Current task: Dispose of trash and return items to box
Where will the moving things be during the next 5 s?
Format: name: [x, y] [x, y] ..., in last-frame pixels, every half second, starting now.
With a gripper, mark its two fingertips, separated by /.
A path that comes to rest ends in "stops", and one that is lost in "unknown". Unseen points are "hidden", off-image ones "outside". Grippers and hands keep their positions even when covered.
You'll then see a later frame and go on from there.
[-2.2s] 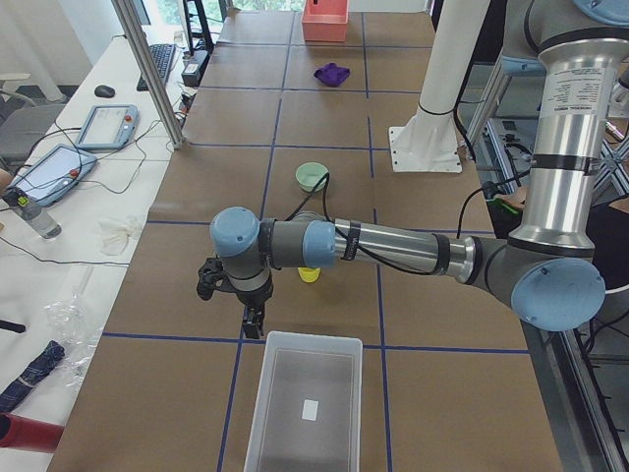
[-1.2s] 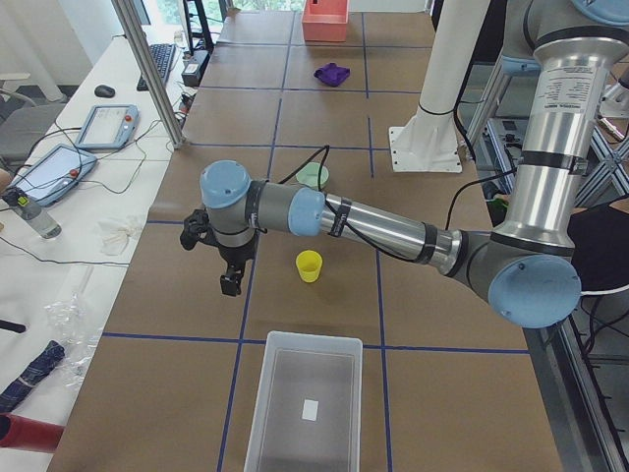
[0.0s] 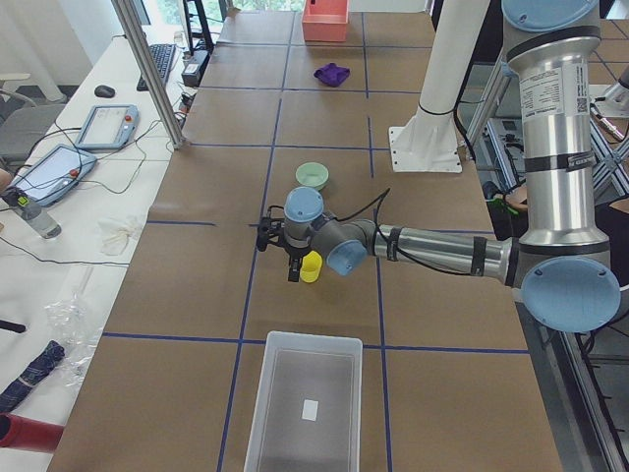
yellow cup: [309, 266] [309, 266] [308, 266] [305, 258] [302, 251] [297, 244] [290, 238] [284, 241] [277, 248] [271, 256] [261, 285]
robot's left gripper: [292, 277]/[297, 249] [303, 284]/[307, 258] [306, 288]/[310, 264] [305, 280]/[306, 273] [305, 265]/[305, 265] [300, 247]/[300, 247] [292, 244]/[292, 243] [282, 248]/[282, 247] [274, 250]/[274, 249] [270, 260]/[270, 259] [260, 298]/[260, 297]
robot's right gripper: [313, 4]/outside [312, 4]/outside [311, 4]/outside [310, 4]/outside [309, 13]/[311, 8] [309, 25]/[311, 18] [311, 50]/[313, 42] [318, 70]/[318, 61] [319, 79]/[319, 70] [320, 77]/[320, 74] [321, 72]/[321, 71]

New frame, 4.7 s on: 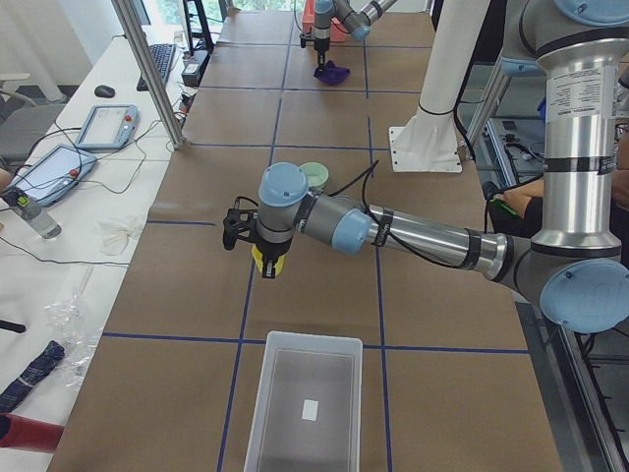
yellow cup: [268, 259] [257, 300] [274, 338] [292, 366] [301, 364] [305, 363] stops
purple cloth: [332, 74] [332, 71] [323, 62] [316, 51] [316, 37] [315, 29] [314, 27] [314, 25] [314, 18] [315, 5] [317, 3]
robot's left gripper: [268, 270]/[268, 269] [254, 322]/[255, 321] [274, 369]/[274, 368] [292, 372]/[292, 371] [299, 372]/[299, 371] [304, 374]/[304, 372] [300, 382]/[306, 361] [301, 377]/[311, 343] [277, 338]/[286, 303] [244, 268]/[254, 237] [264, 212]/[269, 186]
robot's right gripper: [320, 75]/[320, 75] [321, 69]/[321, 68] [315, 51]/[315, 51] [314, 33]/[314, 32] [314, 18]/[314, 18] [314, 11]/[314, 11] [313, 8]/[313, 8] [313, 7]/[313, 7] outside outside outside

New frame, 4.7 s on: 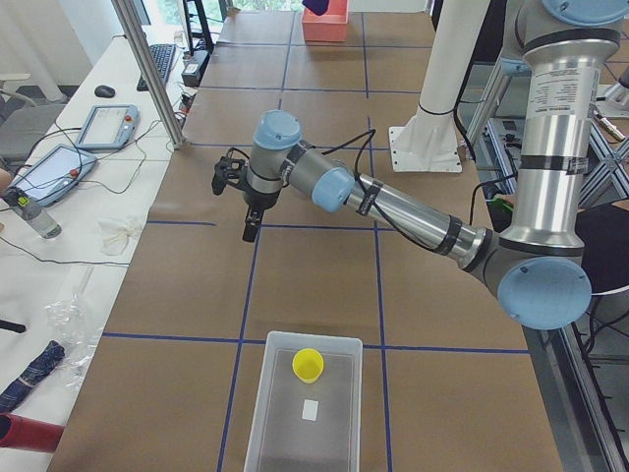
pale green bowl: hidden hidden [312, 177] [312, 177] [312, 177] [313, 176] [311, 173] [294, 175] [278, 226] [262, 277] [272, 332]
purple cloth: [316, 1] [318, 4] [321, 7] [323, 11] [325, 17] stops
robot's left gripper: [248, 241]/[256, 212] [275, 202]/[278, 176] [294, 187]/[295, 164] [312, 190]/[311, 169] [317, 198]/[315, 179] [317, 193]/[316, 187] [318, 187]/[318, 187] [294, 187]/[294, 187] [275, 222]/[275, 221] [259, 286]/[259, 286] [262, 354]/[262, 353]
robot's right gripper: outside outside outside outside outside outside outside outside outside [307, 5]/outside [307, 6]/outside

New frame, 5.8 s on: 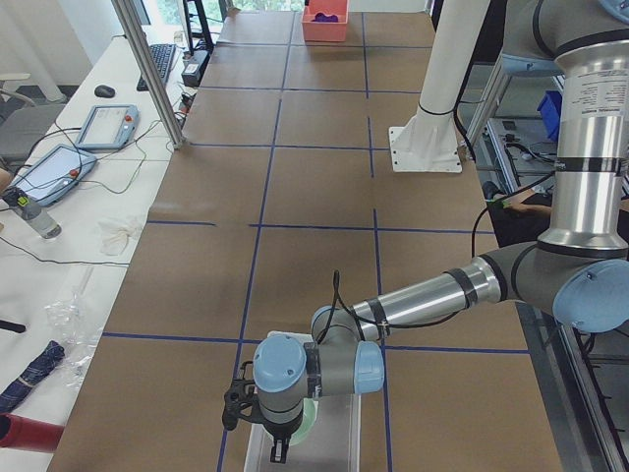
pale green bowl: [292, 420] [294, 437] [295, 447] stops
robot's left gripper: [284, 442]/[285, 441] [289, 463]/[292, 439] [255, 434]/[268, 392] [229, 390]/[248, 353] [250, 351]/[265, 316] [269, 325]/[277, 291] [272, 333]/[279, 299] [274, 344]/[279, 308] stops

